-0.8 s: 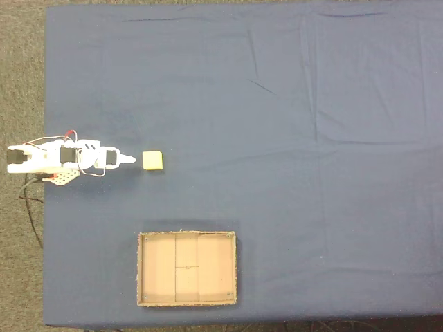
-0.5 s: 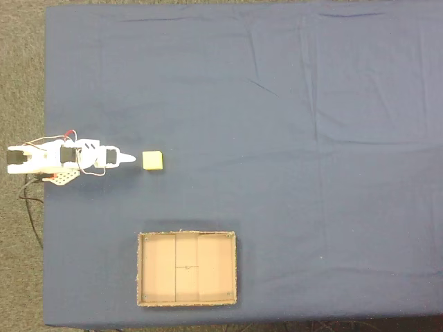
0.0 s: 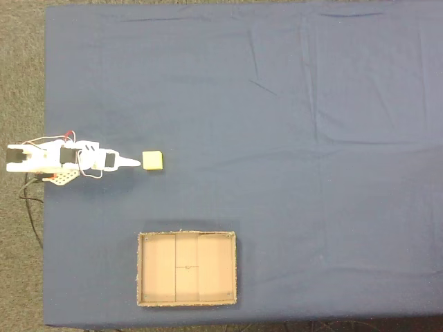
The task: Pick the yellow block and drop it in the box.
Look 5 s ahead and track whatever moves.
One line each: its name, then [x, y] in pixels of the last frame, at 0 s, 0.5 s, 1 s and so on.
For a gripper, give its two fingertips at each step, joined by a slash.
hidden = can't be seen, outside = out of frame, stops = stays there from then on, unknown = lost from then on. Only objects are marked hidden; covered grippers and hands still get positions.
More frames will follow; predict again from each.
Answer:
yellow block: [153, 160] [153, 160] [158, 168] [163, 176] [172, 211] [185, 257] [187, 254] [185, 249] stops
gripper: [133, 163]/[126, 163] [139, 164]/[117, 166] [148, 161]/[132, 164] [153, 161]/[141, 164] [172, 210]/[166, 208] [186, 266]/[177, 262] [176, 246]/[161, 241] [161, 254]/[152, 244] [141, 159]/[141, 159] [137, 159]/[137, 159] [137, 158]/[137, 158]

